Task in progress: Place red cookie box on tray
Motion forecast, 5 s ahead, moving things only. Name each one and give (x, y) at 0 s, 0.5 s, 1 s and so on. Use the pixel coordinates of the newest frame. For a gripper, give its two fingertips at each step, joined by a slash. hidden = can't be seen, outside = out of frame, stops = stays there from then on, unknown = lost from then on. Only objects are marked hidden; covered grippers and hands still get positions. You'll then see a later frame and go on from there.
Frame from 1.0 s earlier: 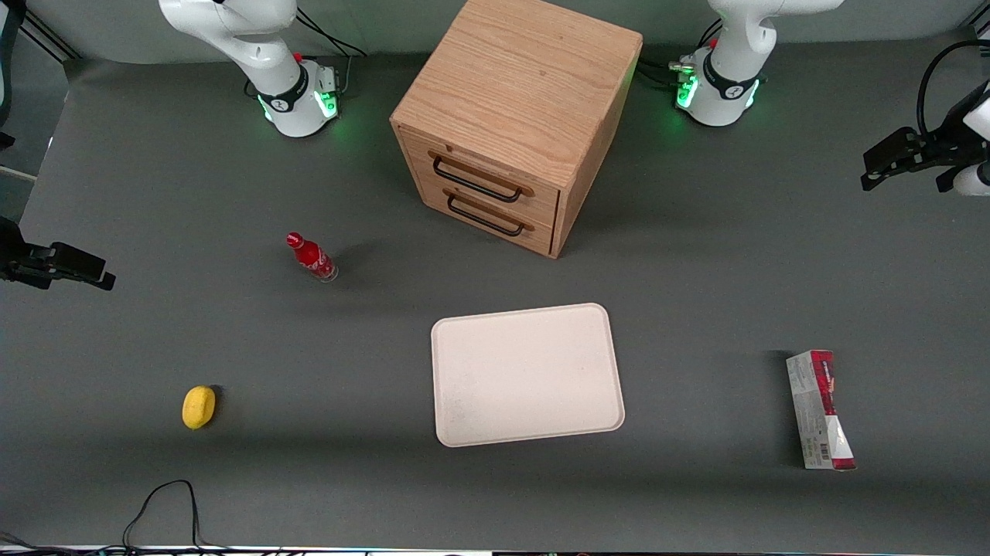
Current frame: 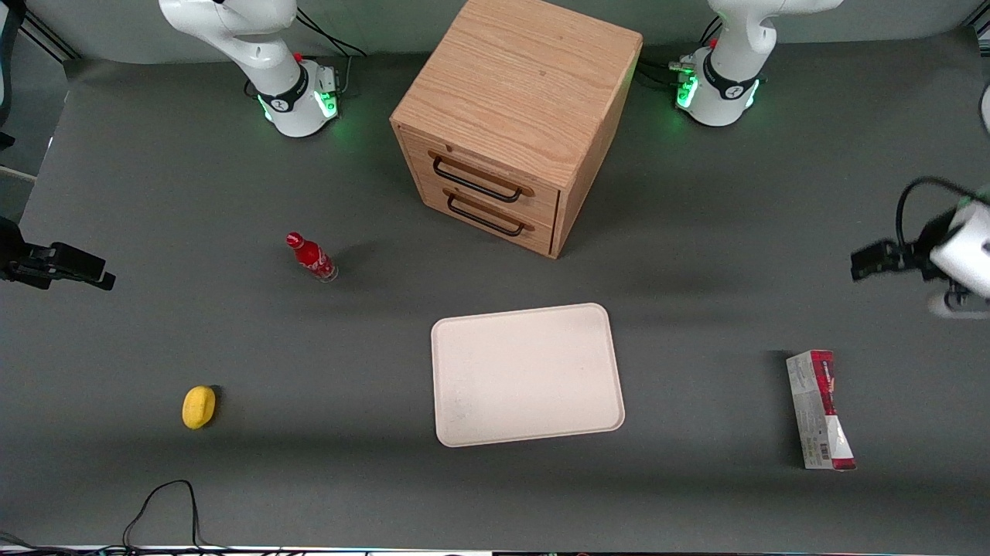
red and white cookie box: (820, 409) (820, 409) (820, 409) (820, 409) (830, 406) (891, 368) (839, 317) (714, 339) (606, 359) stops
gripper: (854, 273)/(919, 273) (852, 374)/(909, 373) (819, 414)/(870, 411) (803, 413)/(834, 411) (819, 415)/(821, 415) (892, 363)/(895, 363) (812, 313)/(815, 313) (641, 332)/(643, 331) (599, 364)/(601, 363) (598, 365)/(600, 365) (583, 371)/(615, 366)

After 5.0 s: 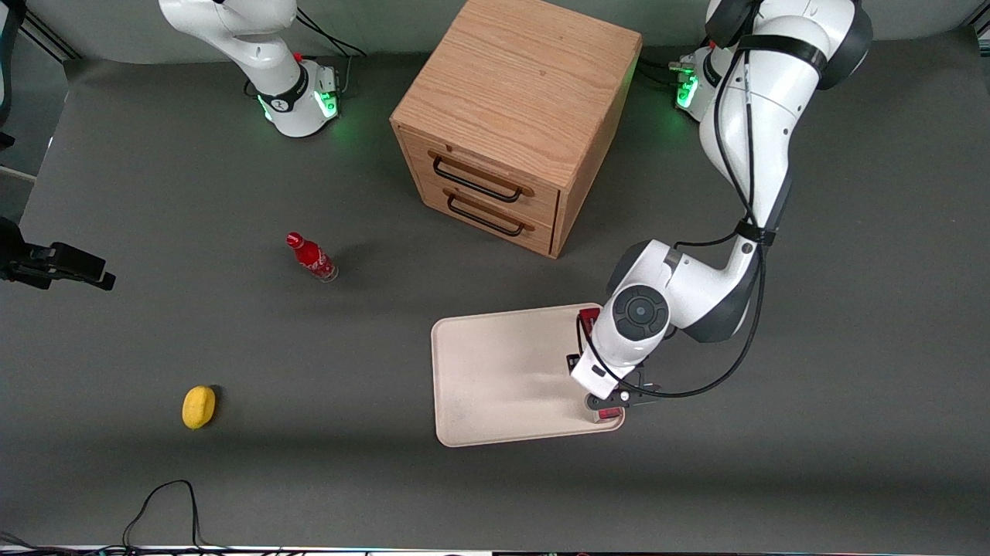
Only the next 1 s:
gripper: (583, 371)/(615, 366) (681, 383)/(731, 369) (834, 285)/(897, 274)

